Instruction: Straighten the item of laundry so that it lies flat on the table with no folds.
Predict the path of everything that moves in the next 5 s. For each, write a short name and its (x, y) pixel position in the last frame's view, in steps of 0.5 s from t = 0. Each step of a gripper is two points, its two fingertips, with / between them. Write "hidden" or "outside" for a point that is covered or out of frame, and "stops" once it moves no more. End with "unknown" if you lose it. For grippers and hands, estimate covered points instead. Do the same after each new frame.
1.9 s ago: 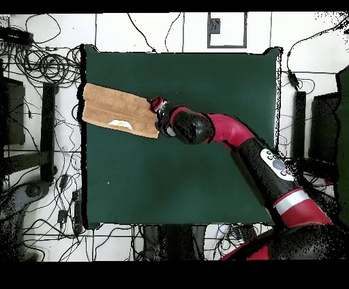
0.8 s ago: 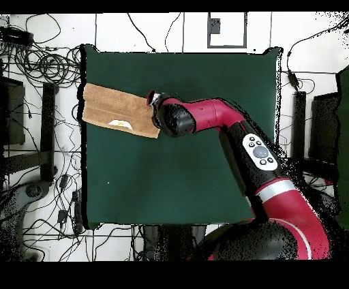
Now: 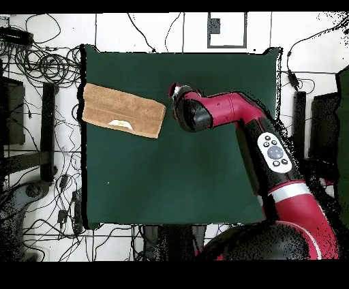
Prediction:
gripper: (180, 84)/(190, 87) (185, 86)/(193, 92) (175, 92)/(182, 99) (157, 95)/(164, 103) (131, 93)/(138, 101) (140, 103)/(149, 108) (149, 94)/(159, 93) (184, 85)/(194, 85) (210, 77)/(218, 83) (201, 96)/(203, 106) (158, 99)/(161, 109)

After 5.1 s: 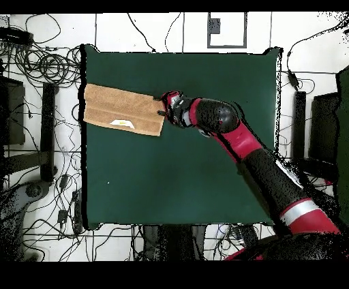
tan towel: (125, 110) (125, 110) (125, 110) (123, 109) (124, 109) (134, 107) (156, 105) stops
gripper: (161, 99)/(164, 109) (141, 99)/(144, 110) (137, 101)/(139, 111) (132, 103)/(135, 112) (128, 103)/(135, 110) (144, 98)/(152, 105) (184, 94)/(191, 102) (208, 88)/(216, 96) (226, 93)/(233, 101) (232, 101)/(234, 110) (204, 90)/(208, 100)

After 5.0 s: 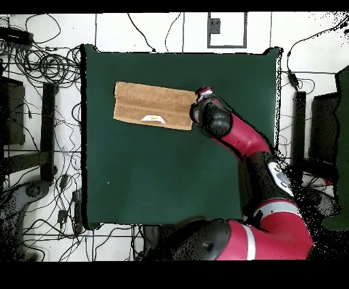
gripper: (205, 90)/(208, 100) (174, 95)/(179, 104) (170, 86)/(175, 96) (173, 79)/(177, 89) (166, 83)/(170, 93) (165, 86)/(167, 96) (164, 87)/(166, 97) (152, 90)/(155, 100) (143, 88)/(146, 99) (152, 88)/(153, 98) (154, 98)/(156, 107)

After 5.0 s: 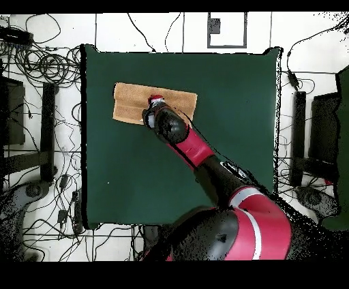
tan towel: (155, 106) (155, 106) (155, 106) (154, 105) (154, 105) (153, 102) (152, 89) (153, 74) (154, 68) (158, 68) (162, 68)
gripper: (154, 98)/(156, 107) (154, 98)/(155, 107) (154, 98)/(156, 107) (154, 97)/(156, 107) (153, 96)/(155, 105) (151, 92)/(154, 100) (152, 68)/(155, 77) (154, 52)/(157, 61) (157, 46)/(158, 55) (163, 54)/(163, 59) (167, 57)/(168, 59)

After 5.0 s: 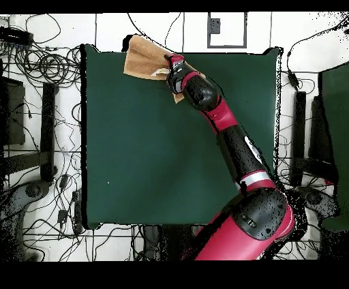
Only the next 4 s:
tan towel: (162, 68) (162, 74) (160, 86) (157, 97) (151, 117) (149, 141) (156, 161) (174, 177) (197, 189)
gripper: (167, 57)/(167, 58) (166, 60)/(166, 62) (162, 77)/(163, 79) (163, 89)/(164, 92) (157, 107)/(158, 109) (153, 133)/(154, 136) (156, 156)/(157, 158) (176, 171)/(176, 173) (199, 183)/(201, 188)

